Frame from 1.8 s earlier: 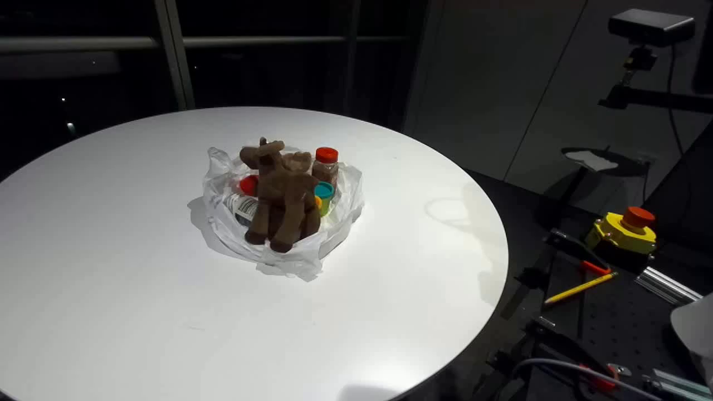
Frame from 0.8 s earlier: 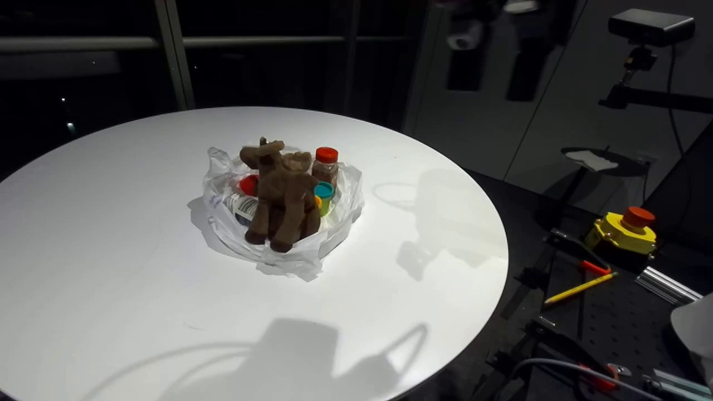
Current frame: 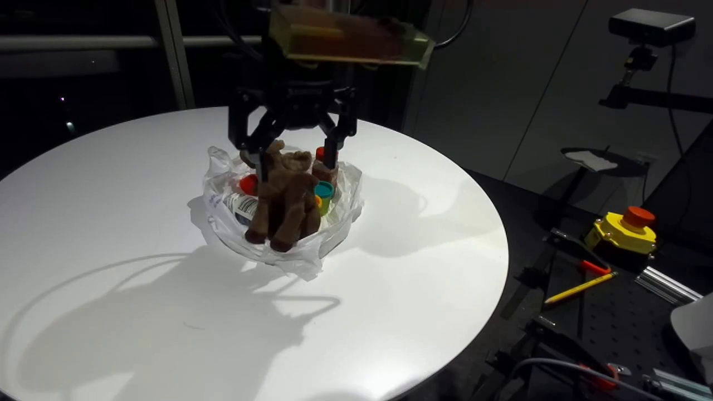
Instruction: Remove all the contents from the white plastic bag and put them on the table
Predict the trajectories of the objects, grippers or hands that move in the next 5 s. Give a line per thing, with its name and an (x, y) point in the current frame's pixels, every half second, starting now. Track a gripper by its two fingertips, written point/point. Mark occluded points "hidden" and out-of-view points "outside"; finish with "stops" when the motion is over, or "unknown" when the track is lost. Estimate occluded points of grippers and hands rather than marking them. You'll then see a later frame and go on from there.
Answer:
brown plush moose: (283, 197) (283, 198) (283, 198) (279, 200) (273, 202) (268, 204) (275, 194) (284, 183) (308, 190) (365, 237) (371, 248)
gripper: (327, 166)/(266, 178) (301, 178)/(245, 194) (302, 169)/(248, 188) (313, 156)/(261, 178) (319, 167)/(270, 185) (283, 184)/(254, 189) (268, 193)/(262, 193) (275, 173)/(267, 173) (320, 155)/(310, 154) (377, 218)/(370, 216) (381, 235)/(374, 233)

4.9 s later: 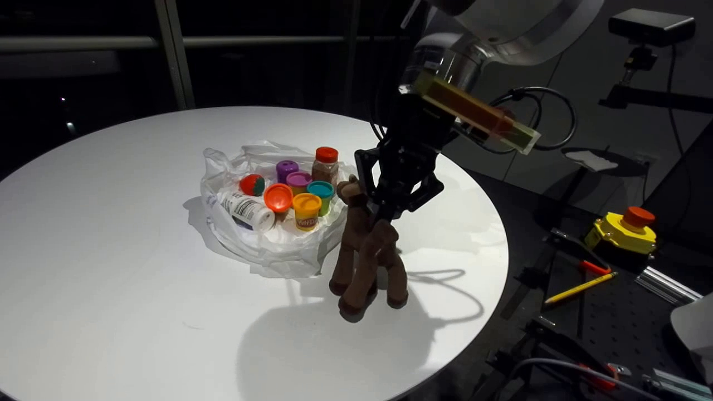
brown plush moose: (369, 247) (383, 254) stops
gripper: (380, 233)/(373, 231) (404, 237)/(386, 233) (415, 192)/(368, 182) (371, 134)/(306, 115) (354, 198)/(295, 199) (337, 209)/(283, 220) (321, 221)/(270, 231) (313, 213)/(262, 219) (323, 209)/(274, 214) (340, 192)/(292, 195) (338, 193)/(289, 194)

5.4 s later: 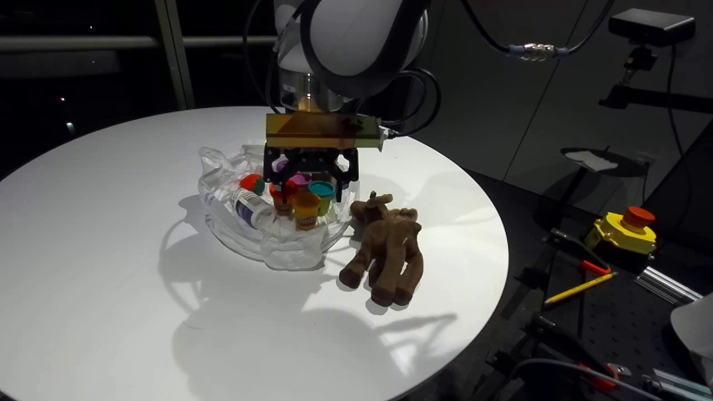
Play-Doh tub with orange lid: (306, 211) (306, 211) (306, 211) (305, 210) (302, 212) (297, 232) (299, 253) (317, 277) (310, 284) stops
gripper: (336, 199)/(287, 201) (340, 197)/(292, 198) (331, 203)/(282, 205) (321, 208)/(285, 210) (318, 209)/(291, 210) (315, 205)/(281, 206) (318, 255)/(274, 261) (333, 270)/(299, 278) (335, 242)/(273, 250) (327, 169)/(270, 158) (316, 180)/(264, 166)

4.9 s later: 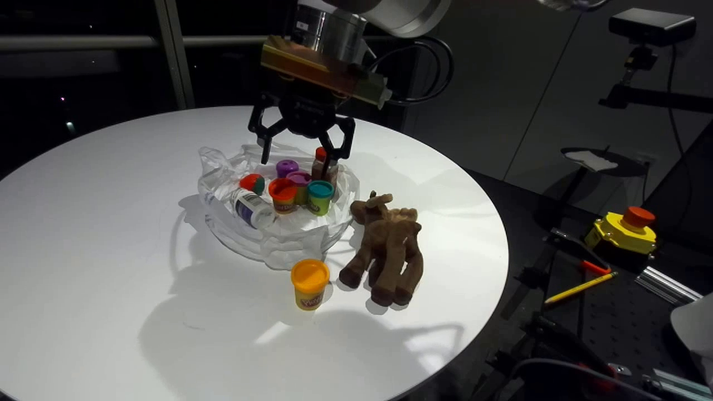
Play-Doh tub with red lid: (284, 196) (284, 196) (284, 196) (282, 196) (262, 176) (283, 151) (334, 140) (372, 140) (380, 168) (384, 183) (385, 185)
gripper: (321, 177)/(267, 163) (313, 190)/(265, 177) (304, 190)/(257, 179) (294, 191)/(268, 186) (281, 181)/(254, 174) (289, 141)/(255, 128) (382, 139)/(354, 123) (395, 135)/(374, 118) (393, 169)/(374, 156) (398, 185)/(376, 172) (386, 148)/(348, 126)

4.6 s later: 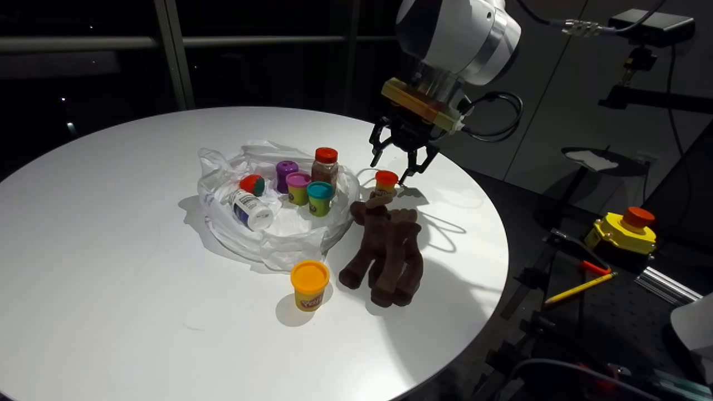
spice jar with red cap: (324, 170) (324, 170) (324, 170) (324, 170) (324, 170) (324, 170) (321, 168) (318, 165) (328, 144) (385, 160) (453, 201)
gripper: (400, 183)/(375, 168) (377, 138)/(337, 115) (340, 117)/(291, 95) (342, 134)/(293, 122) (351, 149)/(307, 139) (352, 155)/(310, 145) (340, 156)/(319, 151) (335, 156)/(314, 150) (338, 115)/(315, 107) (411, 134)/(382, 125) (484, 178)/(453, 168)

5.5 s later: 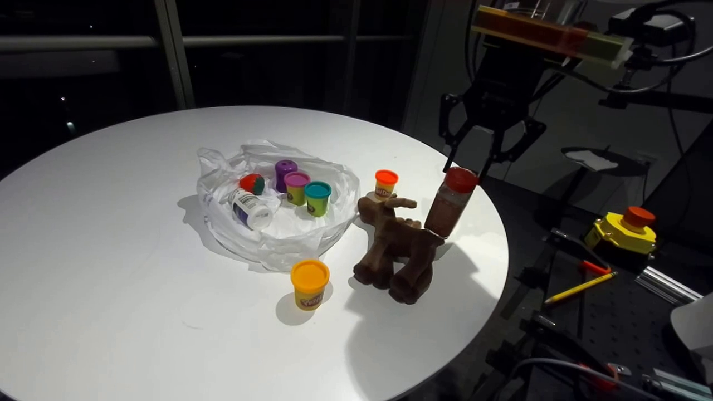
spice jar with red cap: (450, 204) (432, 220) (431, 226) stops
gripper: (477, 184)/(448, 174) (467, 175)/(444, 163) (439, 142)/(421, 126) (398, 127)/(375, 111) (370, 144)/(316, 127) (358, 159)/(311, 165) (329, 171)/(283, 177) (332, 173)/(287, 180) (337, 187)/(293, 196) (331, 197)/(304, 202) (327, 188)/(303, 192)

